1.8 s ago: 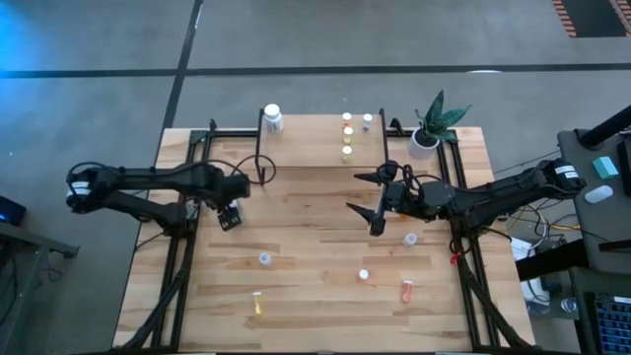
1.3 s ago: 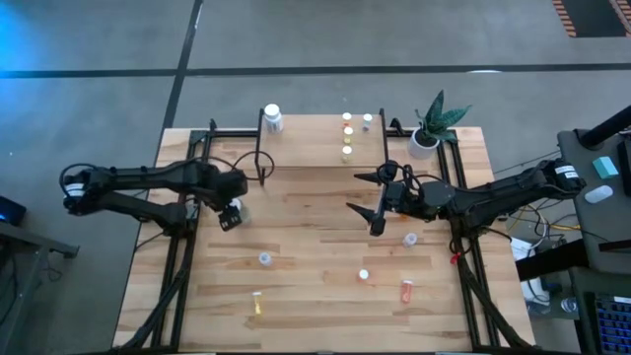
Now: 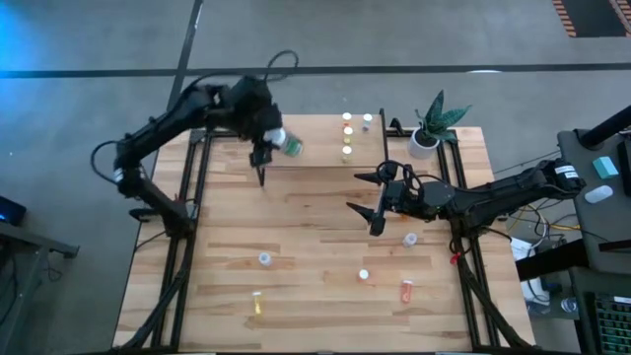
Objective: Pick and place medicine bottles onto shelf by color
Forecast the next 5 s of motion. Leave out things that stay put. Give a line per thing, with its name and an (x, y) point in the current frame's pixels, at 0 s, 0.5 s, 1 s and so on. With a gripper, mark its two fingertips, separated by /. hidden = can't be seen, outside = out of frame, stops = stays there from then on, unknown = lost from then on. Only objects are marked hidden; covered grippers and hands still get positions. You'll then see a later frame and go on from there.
large green-labelled bottle with white cap: (286, 142) (289, 129) (293, 130) (300, 140) (302, 138) (302, 139) (301, 141) (301, 141) (302, 138) (301, 129) (293, 102)
robot's left gripper: (275, 130)/(277, 144) (277, 118)/(278, 133) (282, 120)/(283, 135) (288, 129)/(289, 144) (291, 128)/(292, 142) (290, 130)/(291, 145) (290, 130)/(290, 145) (290, 130)/(291, 144) (290, 130)/(291, 144) (294, 117)/(295, 132) (277, 91)/(280, 105)
robot's right gripper: (347, 202)/(354, 177) (347, 201)/(354, 176) (348, 196)/(356, 170) (348, 179)/(359, 155) (348, 180)/(358, 155) (348, 179)/(358, 155) (347, 180)/(358, 156) (347, 180)/(358, 156) (347, 176)/(358, 152) stops

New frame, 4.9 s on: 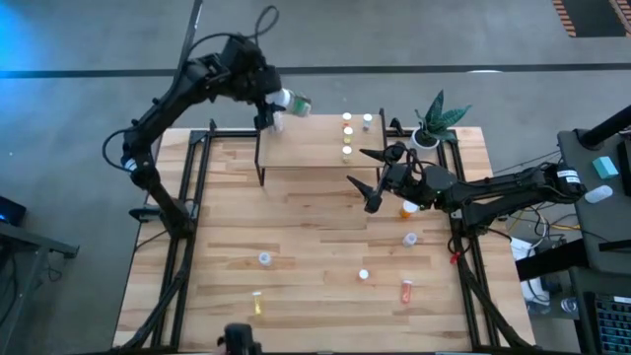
large green-labelled bottle with white cap: (292, 102) (296, 106) (291, 118) (289, 122) (288, 123) (289, 124) (290, 122) (293, 113) (297, 107) stops
robot's left gripper: (279, 93)/(282, 108) (284, 98)/(285, 112) (279, 112)/(280, 126) (279, 114)/(279, 127) (277, 114)/(277, 129) (281, 118)/(280, 132) (281, 115)/(281, 132) (276, 100)/(278, 120) (265, 93)/(270, 114) (266, 101)/(272, 122) (277, 88)/(287, 104)
robot's right gripper: (348, 175)/(359, 151) (347, 177)/(358, 154) (344, 170)/(356, 147) (308, 144)/(319, 122) (286, 134)/(295, 112) (285, 131)/(292, 113) (288, 129)/(293, 115) (291, 115)/(298, 103) (296, 109)/(303, 98) stops

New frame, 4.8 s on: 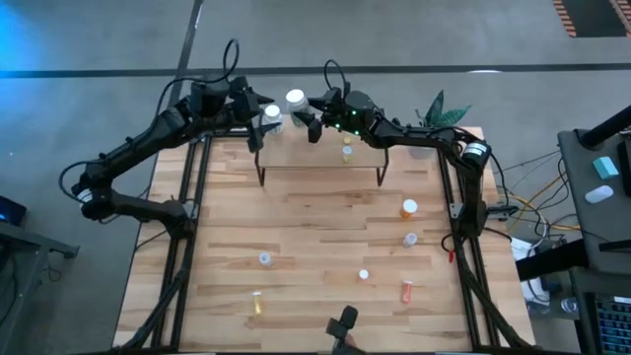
robot's left gripper: (274, 102)/(280, 122) (278, 81)/(292, 92) (288, 87)/(303, 96) (292, 88)/(304, 96) (292, 92)/(303, 99) (293, 92)/(304, 100) (294, 92)/(305, 100) (299, 97)/(310, 106) (295, 98)/(305, 106) (293, 99)/(304, 109) (289, 97)/(303, 109)
robot's right gripper: (297, 110)/(304, 100) (297, 108)/(304, 97) (298, 104)/(306, 93) (298, 107)/(305, 96) (297, 112)/(304, 100) (300, 119)/(309, 102) (315, 118)/(324, 100) (335, 121)/(344, 101) (341, 125)/(350, 105) (342, 124)/(350, 105) (346, 122)/(355, 102)

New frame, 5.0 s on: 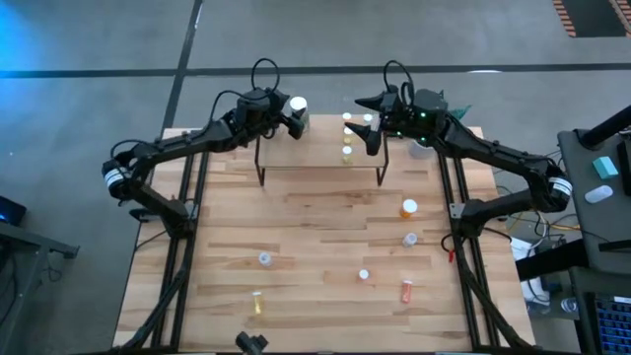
robot's left gripper: (289, 97)/(303, 109) (289, 120)/(299, 137) (274, 150)/(280, 169) (275, 161)/(278, 180) (286, 184)/(286, 203) (290, 192)/(288, 213) (295, 195)/(293, 216) stops
robot's right gripper: (346, 122)/(355, 102) (365, 150)/(370, 129) (370, 172)/(371, 150) (370, 176)/(371, 154) (378, 213)/(375, 190) (382, 247)/(379, 222) (371, 284)/(367, 260) (369, 287)/(366, 265) (365, 286)/(362, 264) (364, 285)/(361, 264) (362, 280)/(361, 267)

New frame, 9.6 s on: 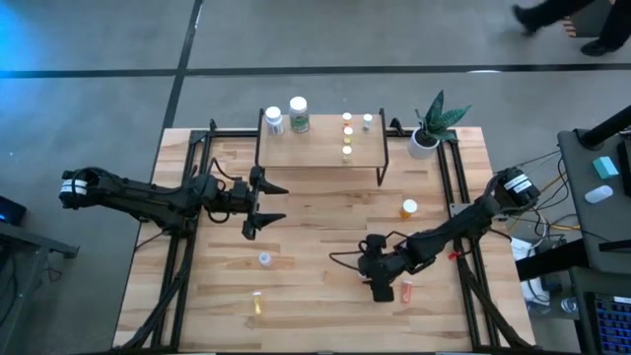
small white-capped vial: (363, 275) (361, 271) (360, 266) (359, 261) (347, 215) (348, 169) (362, 138) (367, 133) stops
robot's left gripper: (288, 193)/(286, 214) (288, 193)/(286, 214) (288, 193)/(286, 214) (288, 193)/(286, 214) (288, 192)/(286, 213) (288, 190)/(286, 211) (287, 183)/(286, 205) (286, 178)/(286, 199) stops
robot's right gripper: (363, 282)/(361, 265) (362, 278)/(361, 268) (362, 277)/(361, 269) (356, 266)/(356, 258) (343, 220)/(343, 211) (341, 171)/(343, 163) (356, 137)/(360, 130) (363, 133)/(366, 128) stops

